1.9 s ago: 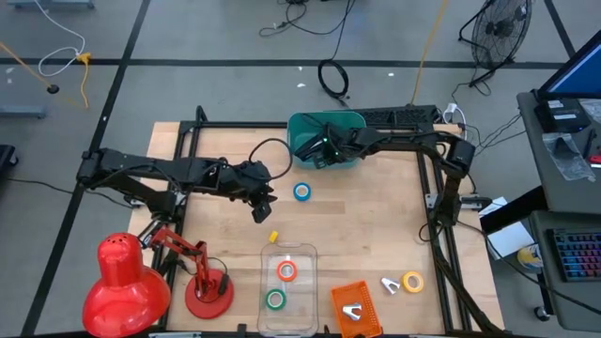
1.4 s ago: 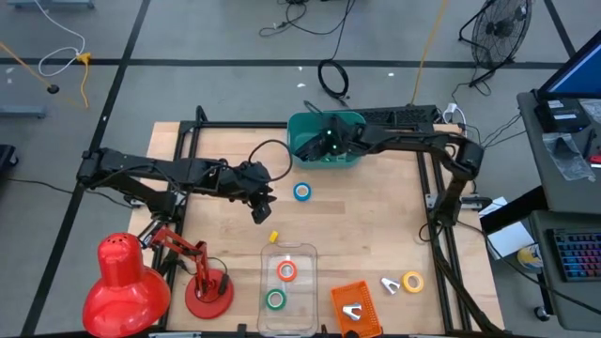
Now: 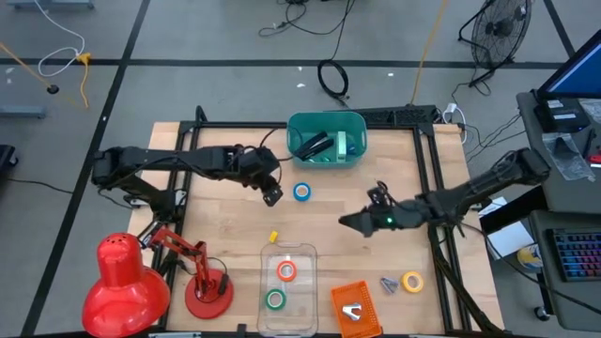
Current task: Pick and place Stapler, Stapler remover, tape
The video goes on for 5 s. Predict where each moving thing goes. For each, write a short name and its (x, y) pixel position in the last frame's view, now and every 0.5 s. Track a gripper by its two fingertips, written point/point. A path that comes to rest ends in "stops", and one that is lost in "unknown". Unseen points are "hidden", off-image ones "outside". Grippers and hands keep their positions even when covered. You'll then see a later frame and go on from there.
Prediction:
yellow tape roll: (412, 282) (412, 282) (412, 282) (412, 282) (412, 282) (412, 282) (412, 282) (411, 281) hidden (346, 249) (301, 269)
robot's left gripper: (275, 181)/(280, 187) (282, 191)/(286, 198) (290, 190)/(295, 195) (291, 196)/(297, 201) (291, 204)/(296, 209) (291, 204)/(296, 209) (291, 204)/(296, 209) (291, 203)/(296, 208) (291, 202)/(296, 207) (291, 199)/(296, 204) (271, 198)/(277, 204)
robot's right gripper: (339, 220)/(341, 219) (355, 218)/(351, 215) (380, 212)/(372, 210) (383, 276)/(382, 275) (425, 282)/(425, 282) (421, 279)/(421, 279) (417, 281)/(423, 271) (419, 278)/(422, 273) (407, 254)/(408, 253) (348, 244)/(349, 242) (301, 262)/(302, 260)

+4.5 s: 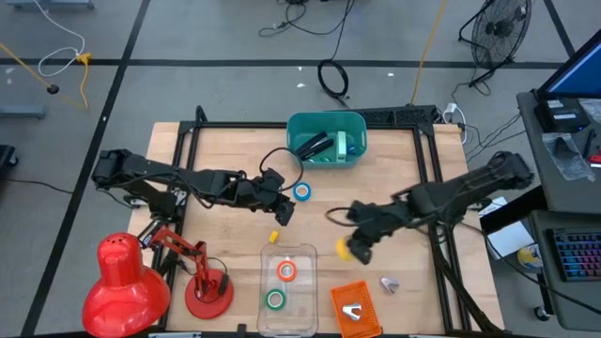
yellow tape roll: (346, 249) (301, 269) (287, 300) (289, 301) (286, 278) (283, 254) (281, 234) stops
robot's left gripper: (291, 199)/(296, 204) (271, 198)/(277, 204) (261, 214)/(265, 221) (260, 216)/(265, 223) (263, 232)/(263, 233) (272, 228)/(269, 228) (273, 232)/(271, 235) (273, 234)/(270, 237) (274, 232)/(272, 234) (270, 239)/(269, 239) (269, 234)/(268, 235)
robot's right gripper: (348, 244)/(349, 242) (301, 262)/(302, 260) (290, 297)/(291, 295) (291, 296)/(291, 294) (286, 253)/(287, 251) (288, 239)/(289, 237) (284, 228)/(286, 226) (283, 223)/(284, 221) (281, 221)/(282, 219) (277, 237)/(280, 232) (297, 291)/(299, 283)

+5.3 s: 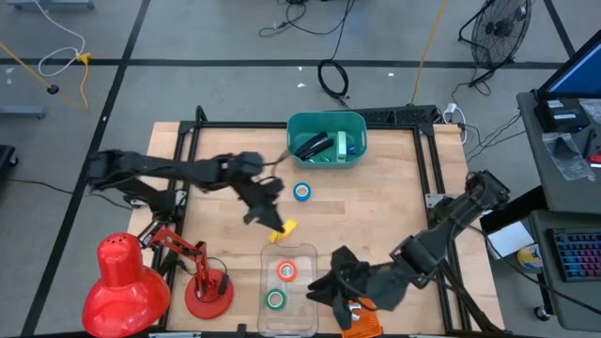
yellow tape roll: (286, 229) (293, 255) (281, 281) (291, 285) (295, 293) (301, 300) (302, 293) (300, 295) (294, 293) stops
robot's left gripper: (282, 232)/(282, 233) (288, 260)/(287, 262) (275, 283)/(274, 285) (279, 295)/(278, 297) (290, 299)/(289, 301) (295, 305)/(294, 307) (298, 298)/(297, 300) (302, 287)/(298, 299) (300, 267)/(297, 280) (286, 216)/(289, 226) (266, 223)/(271, 230)
robot's right gripper: (308, 296)/(309, 289) (310, 294)/(311, 289) (311, 290)/(312, 287) (308, 282)/(309, 279) (305, 277)/(306, 274) (304, 276)/(305, 272) (299, 278)/(300, 275) (297, 280)/(298, 276) (300, 290)/(300, 286) (303, 283)/(304, 279) (334, 230)/(335, 227)

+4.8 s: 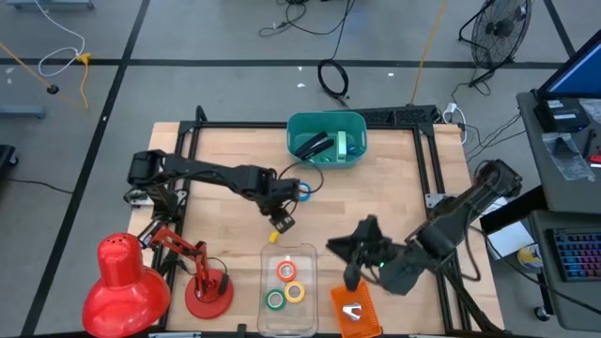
small yellow stapler: (273, 237) (273, 237) (273, 237) (273, 237) (273, 237) hidden hidden (276, 227) hidden hidden (303, 131)
robot's left gripper: (277, 214)/(282, 220) (266, 229)/(275, 239) (270, 230)/(279, 241) (268, 228)/(278, 236) (268, 230)/(277, 238) (265, 232)/(274, 240) (270, 232)/(274, 235) (273, 228)/(276, 231) (302, 199)/(305, 202) (309, 134)/(313, 135) (303, 130)/(306, 132)
robot's right gripper: (326, 245)/(328, 242) (333, 219)/(335, 216) (330, 215)/(331, 212) stops

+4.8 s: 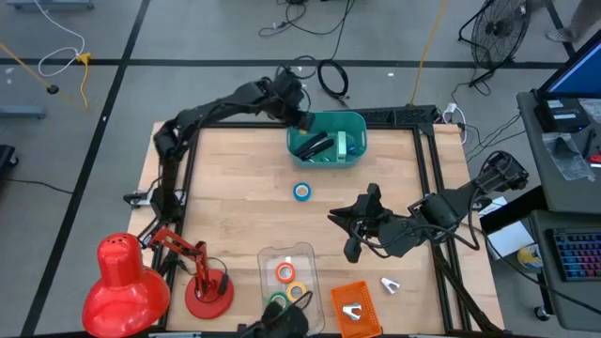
robot's left gripper: (304, 125)/(308, 126) (295, 130)/(297, 133) (301, 130)/(303, 133) (302, 134)/(304, 137) (302, 133)/(305, 137) (302, 133)/(305, 137) (303, 128)/(306, 133) (311, 143)/(314, 149) (304, 173)/(306, 180) (298, 186)/(300, 195) (306, 207)/(307, 209)

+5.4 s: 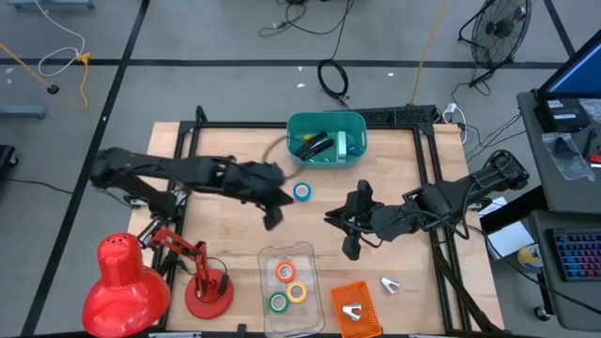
lavender staple remover: (390, 285) (390, 285) (390, 285) (390, 285) (390, 285) (390, 285) (390, 285) (390, 285) (387, 285) (375, 282) (362, 279)
robot's left gripper: (295, 202)/(296, 202) (275, 186)/(276, 189) (276, 191)/(277, 195) (276, 189)/(277, 194) (273, 192)/(275, 196) stops
robot's right gripper: (325, 219)/(326, 216) (336, 196)/(338, 194) (371, 222)/(373, 219) (391, 262)/(394, 257) (395, 280)/(400, 273) (396, 283)/(401, 276) (397, 285)/(401, 278) (395, 287)/(398, 282) (395, 286)/(396, 285) (392, 279)/(392, 279) (372, 277)/(372, 277)

